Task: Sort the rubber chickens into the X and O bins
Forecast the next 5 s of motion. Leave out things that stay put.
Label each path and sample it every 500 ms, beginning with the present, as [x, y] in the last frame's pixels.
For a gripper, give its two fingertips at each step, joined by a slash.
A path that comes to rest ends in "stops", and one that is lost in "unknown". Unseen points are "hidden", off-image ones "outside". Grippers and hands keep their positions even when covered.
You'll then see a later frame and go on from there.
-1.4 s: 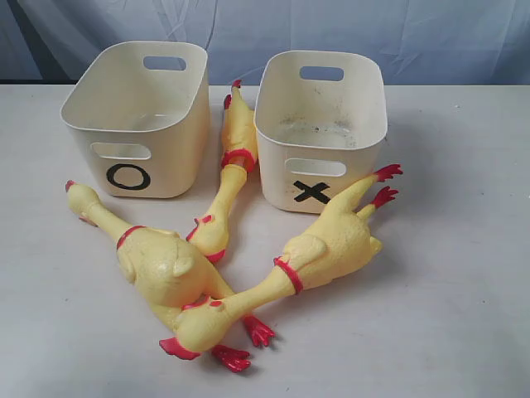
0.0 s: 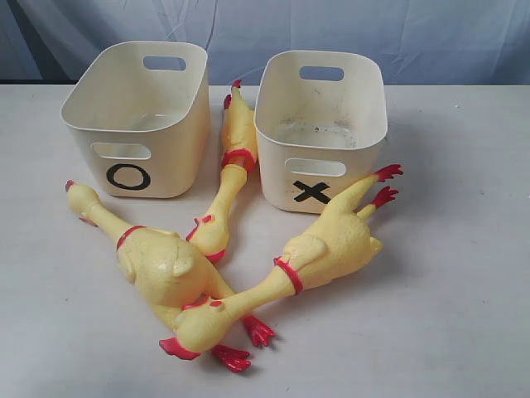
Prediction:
large rubber chicken: [302, 264] [302, 264] [302, 264] [302, 264] [302, 264] [302, 264] [354, 259] [313, 184] [153, 25] [123, 12] [108, 52]
large rubber chicken: [161, 269] [161, 269] [161, 269] [161, 269] [161, 269] [161, 269] [178, 272] [187, 274] stops
robot's right gripper: outside outside outside [360, 106]/[362, 105] [337, 196]/[337, 194] [286, 304]/[267, 247] [325, 308]/[307, 273] [371, 228]/[352, 189] [117, 47]/outside outside [20, 21]/outside

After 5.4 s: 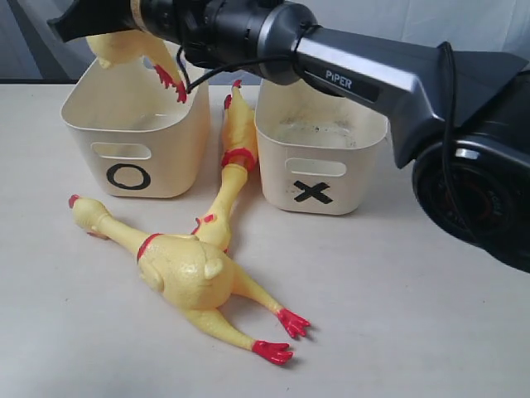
large rubber chicken: [124, 46] [126, 77] [97, 87] [100, 99] [129, 108] [142, 113] stops
large rubber chicken: [187, 274] [187, 274] [187, 274] [187, 274] [187, 274] [187, 274] [187, 274] [187, 274] [187, 276] [174, 298] [149, 295]
cream bin marked O: [137, 120] [137, 120] [133, 129] [130, 132] [125, 129] stops
robot's right gripper: outside [51, 0]/outside outside outside outside outside [86, 214]/[114, 175] [142, 244]/[168, 192] [150, 262]/[187, 215] [148, 303]/[177, 269] [121, 320]/[146, 283]

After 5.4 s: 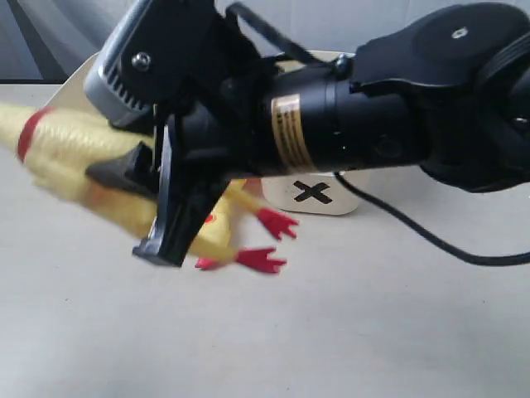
large rubber chicken: hidden [137, 114] [117, 114] stops
large rubber chicken: [114, 174] [408, 117] [224, 226] [214, 315] [214, 315] [214, 315] [212, 323] [209, 341] [157, 328] [56, 187] [26, 22]
rubber chicken head and neck piece: [219, 214] [219, 214] hidden [206, 220] [206, 220] [206, 220] [206, 220] hidden hidden [205, 221] [205, 221]
headless rubber chicken body: hidden [236, 129] [217, 124] [211, 131] [212, 131] [213, 132] [213, 132] [213, 132] [213, 132] hidden [213, 132]
cream bin marked X: [320, 133] [315, 136] [298, 150] [301, 152] [308, 143] [321, 131] stops
robot's right gripper: [86, 184]/[112, 133] [406, 125]/[438, 93] outside [169, 96]/[171, 95] [226, 219]/[226, 218] [343, 205]/[343, 204] [186, 366]/[236, 324] [202, 383]/[233, 350] outside/[186, 361] outside outside

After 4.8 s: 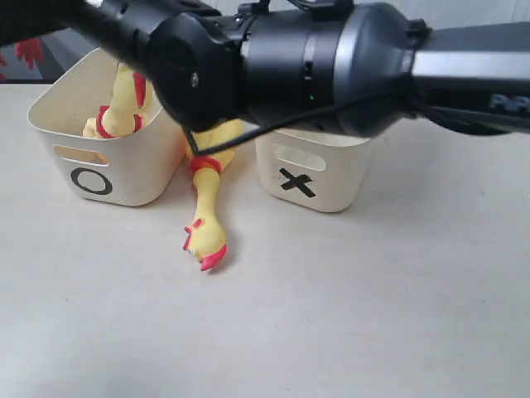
large rubber chicken: [118, 114] [118, 114] [127, 112] [126, 112] [128, 111] stops
large rubber chicken: [18, 29] [37, 12] [98, 66] [102, 66] stops
rubber chicken head and neck piece: [205, 221] [205, 221] [200, 222] [200, 222] [202, 221] [211, 212] [217, 205] [220, 210] [249, 232] [267, 209] [282, 146]
headless rubber chicken body: [213, 132] [213, 132] [200, 135] [200, 136] hidden hidden [199, 136] [199, 136] [203, 138] stops
robot's right gripper: outside outside outside [156, 129]/[184, 101] [162, 233]/[189, 210] [168, 257]/[207, 223] [215, 234]/[246, 202] [234, 242]/[239, 237] [282, 277]/[286, 272] [288, 238]/[292, 233] [333, 122]/[336, 117]

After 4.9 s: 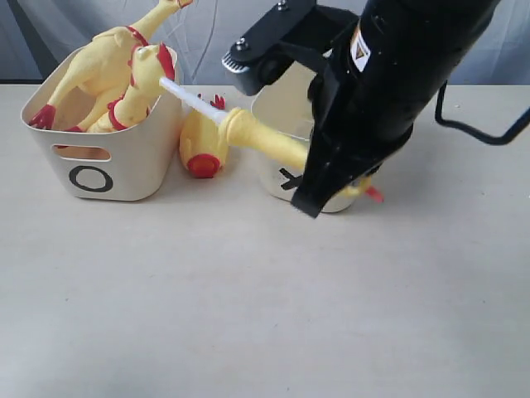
large rubber chicken: [128, 110] [137, 96] [137, 96] [137, 96] [137, 96] [137, 96] [142, 90] [142, 90] [142, 90] [142, 90] [146, 86]
rubber chicken head and neck piece: [282, 146] hidden [351, 8] [355, 82] [325, 116] [326, 116] stops
cream bin marked X: [324, 130] [324, 130] [324, 130] [323, 129] [323, 129] [323, 129] [330, 129] [336, 129] stops
robot's right gripper: [330, 181]/[333, 176] [298, 22]/[301, 17] outside [303, 42]/[362, 7] [193, 184]/[211, 153] [170, 197]/[189, 171] [178, 169]/[204, 149] [196, 167]/[221, 146] [207, 157]/[213, 151] [216, 162]/[217, 161] [184, 124]/[212, 118]

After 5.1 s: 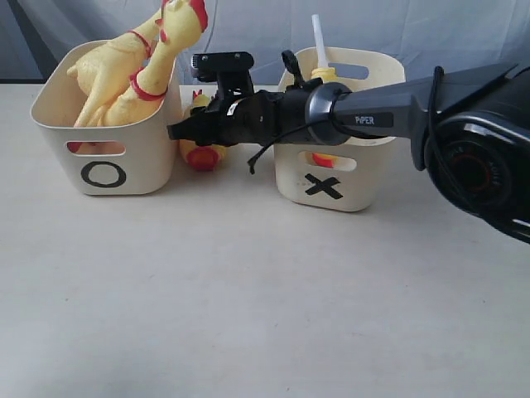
large rubber chicken: [147, 85] [143, 83] [137, 83] stops
large rubber chicken: [113, 67] [106, 66] [101, 67] stops
headless rubber chicken body: [204, 134] [195, 132] [196, 141] [202, 161] [214, 182] [255, 216] [272, 230] [258, 238] [277, 58] [358, 29] [345, 123]
cream bin marked O: [108, 119] [104, 117] [98, 117] stops
cream bin marked X: [338, 130] [336, 130] [338, 132] [347, 134] stops
robot's right gripper: [191, 127]/[218, 122] [180, 133]/[207, 131] [189, 150]/[202, 148] [209, 160]/[220, 155] [215, 124]/[218, 122] [261, 152]/[262, 149] [251, 238]/[265, 196] [239, 239]/[253, 213] [245, 52]/[260, 22] outside [396, 16]/[420, 2]

